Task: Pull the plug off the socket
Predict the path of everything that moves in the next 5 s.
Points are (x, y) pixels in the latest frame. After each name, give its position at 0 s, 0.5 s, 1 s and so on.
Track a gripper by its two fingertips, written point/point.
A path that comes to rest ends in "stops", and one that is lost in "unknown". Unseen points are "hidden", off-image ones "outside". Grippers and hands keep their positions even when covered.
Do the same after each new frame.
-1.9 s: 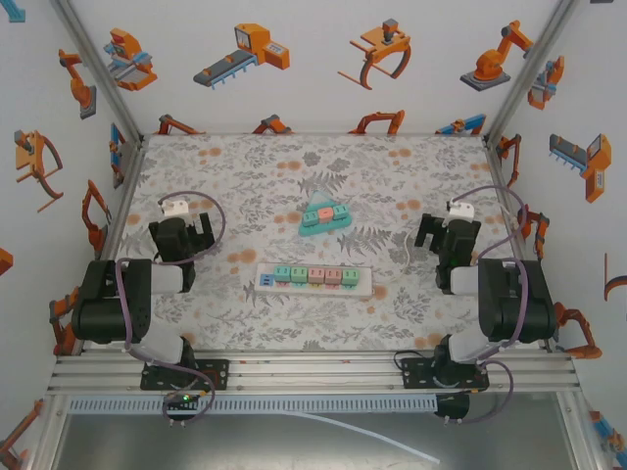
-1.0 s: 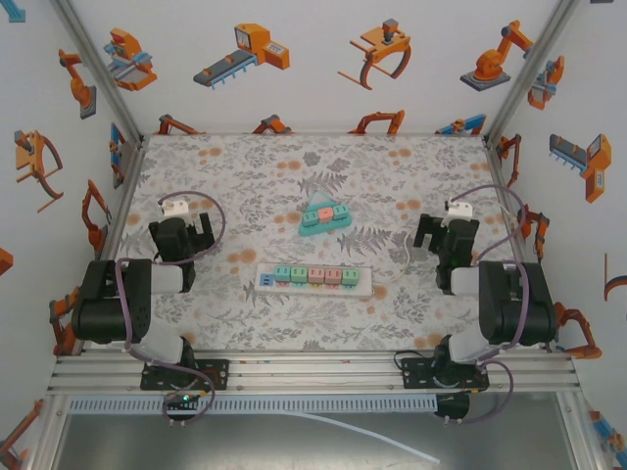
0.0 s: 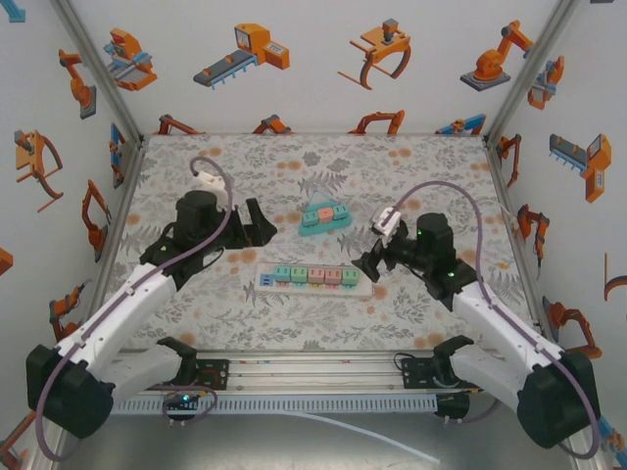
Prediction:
green cube plug: (350, 277) (350, 277) (350, 277) (349, 278) (349, 278) (348, 278) (346, 273) (344, 251) (366, 228) (385, 262) (384, 261)
robot's left gripper: (238, 214)/(269, 212) (249, 250)/(278, 248) (249, 254)/(271, 250) (241, 260)/(264, 254) (240, 266)/(255, 262) (249, 271)/(261, 267) (248, 270)/(261, 267) (239, 262)/(256, 257) (262, 223)/(282, 230) (301, 230)/(319, 254) (297, 229)/(318, 252)
robot's right gripper: (348, 250)/(368, 222) (336, 281)/(341, 254) (334, 280)/(335, 264) (332, 279)/(332, 269) (333, 280)/(333, 270) (332, 278)/(332, 268) (331, 276)/(332, 266) (328, 250)/(332, 239) (375, 197)/(383, 199) (394, 242)/(400, 249) (386, 240)/(394, 251)

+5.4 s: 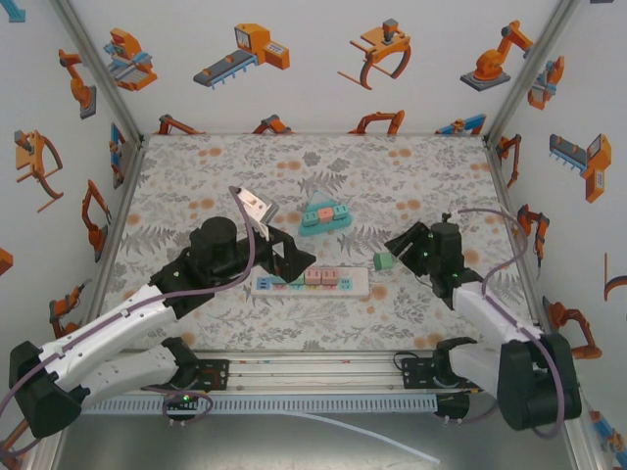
pink cube plug: (329, 276) (329, 276) (329, 276) (329, 276) (329, 276) (327, 276) (326, 276) (325, 269) (325, 260) (324, 251) (339, 244)
robot's left gripper: (287, 222)/(313, 242) (245, 213)/(280, 218) (214, 240)/(248, 231) (225, 263)/(256, 251) (237, 273)/(258, 264) (240, 272)/(255, 265) (243, 269)/(257, 262) (240, 268)/(254, 261) (245, 269)/(260, 263) (243, 269)/(259, 263) (233, 244)/(257, 241)
robot's right gripper: (400, 232)/(411, 244) (394, 204)/(409, 206) (326, 264)/(335, 237) (323, 287)/(326, 264) (320, 279)/(321, 267) (318, 278)/(320, 266) (317, 275)/(319, 264) (315, 271)/(317, 260) (317, 275)/(320, 264) (315, 256)/(319, 245) (353, 206)/(361, 204)

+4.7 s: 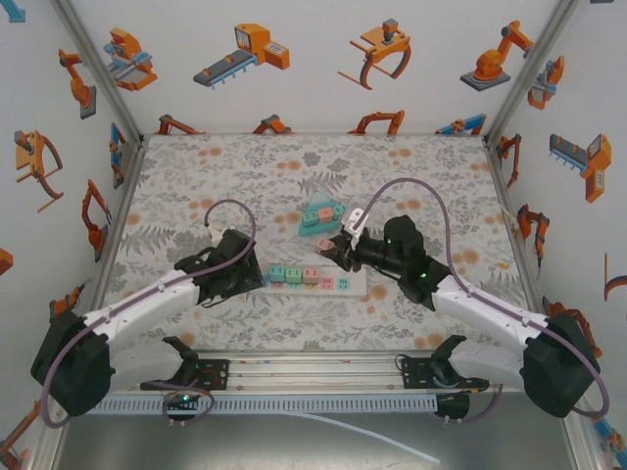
pink cube plug: (324, 247) (348, 243) (372, 239) (379, 239) (382, 241) (382, 241) hidden (382, 241) stops
robot's left gripper: (237, 271)/(255, 266) (249, 234)/(274, 239) (296, 243)/(313, 266) (274, 234)/(299, 254) (239, 231)/(273, 238) (208, 242)/(243, 236) (214, 253)/(248, 244) (223, 268)/(252, 260) (230, 270)/(255, 264) stops
robot's right gripper: (319, 242)/(325, 232) (386, 199)/(393, 202) (388, 224)/(393, 230) (392, 225)/(400, 236) (406, 218)/(416, 228) (346, 235)/(360, 224) (301, 277)/(304, 256) (297, 282)/(299, 264) (297, 280)/(298, 268) (295, 279)/(297, 268) (294, 276)/(295, 265)

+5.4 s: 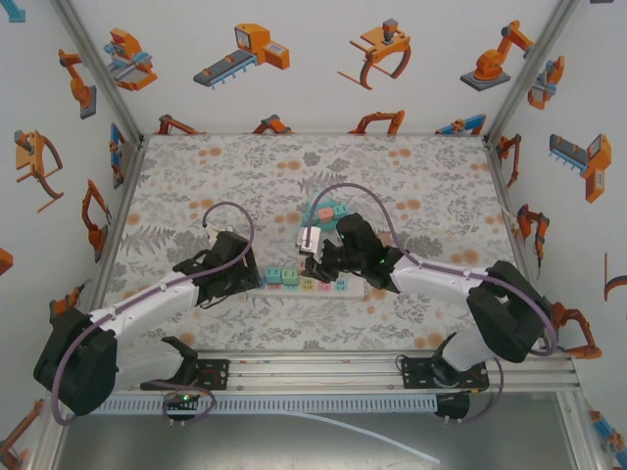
pink cube plug: (308, 265) (320, 227) (377, 213) (378, 221) (379, 226) stops
robot's left gripper: (231, 272)/(252, 266) (227, 261)/(249, 256) (264, 245)/(285, 253) (279, 249)/(300, 265) (279, 248)/(302, 263) (268, 241)/(294, 254) (240, 242)/(273, 244) (212, 256)/(246, 246) (213, 267)/(246, 256) (217, 274)/(250, 263) (222, 277)/(252, 268)
robot's right gripper: (293, 267)/(295, 256) (316, 215)/(324, 209) (386, 196)/(392, 202) (387, 209)/(392, 215) (385, 207)/(393, 217) (397, 197)/(409, 207) (355, 198)/(371, 191) (296, 272)/(300, 249) (285, 285)/(286, 266) (281, 281)/(283, 268) (281, 281)/(282, 269)

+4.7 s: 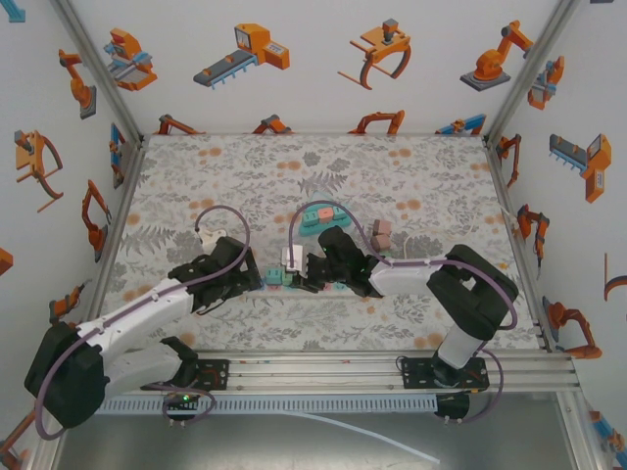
green cube plug: (290, 278) (290, 278) (290, 277) (290, 276) (292, 274) (295, 272) (296, 271) (294, 254) (336, 227) (357, 231) (354, 238)
robot's left gripper: (218, 276)/(251, 265) (223, 276)/(251, 268) (224, 276)/(251, 267) (225, 274)/(251, 266) (232, 274)/(254, 267) (239, 271)/(257, 265) (241, 270)/(259, 263) (239, 272)/(257, 266) (236, 259)/(262, 254) (273, 245)/(296, 257) (274, 241)/(296, 256)
robot's right gripper: (281, 281)/(282, 269) (281, 281)/(282, 269) (280, 279)/(282, 268) (281, 275)/(283, 264) (283, 275)/(286, 264) (286, 272)/(289, 262) (288, 269)/(291, 259) (286, 253)/(290, 242) (331, 213)/(339, 208) (369, 220)/(375, 224) (359, 221)/(365, 227)

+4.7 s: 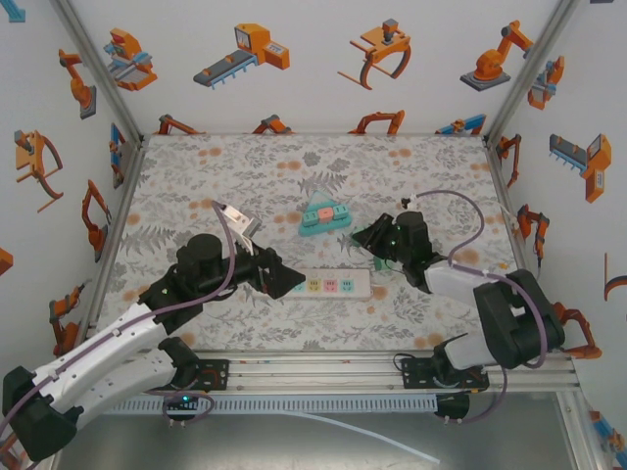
teal cube plug: hidden hidden hidden hidden (281, 276) (281, 276) (281, 276) (281, 276) (281, 277) (280, 278) (280, 264)
robot's left gripper: (279, 244)/(300, 259) (271, 242)/(294, 256) (267, 242)/(292, 254) (262, 243)/(289, 254) (255, 241)/(283, 250) (232, 244)/(263, 246) (206, 260)/(239, 251) (215, 270)/(247, 260) (223, 278)/(251, 269) (231, 282)/(254, 273) (231, 281)/(254, 272)
robot's right gripper: (364, 223)/(371, 227) (357, 222)/(364, 227) (355, 220)/(365, 228) (357, 217)/(369, 227) (361, 202)/(375, 210) (312, 229)/(327, 216) (282, 269)/(288, 246) (271, 274)/(274, 255) (271, 275)/(272, 265) (270, 275)/(271, 265) (267, 263)/(269, 252)

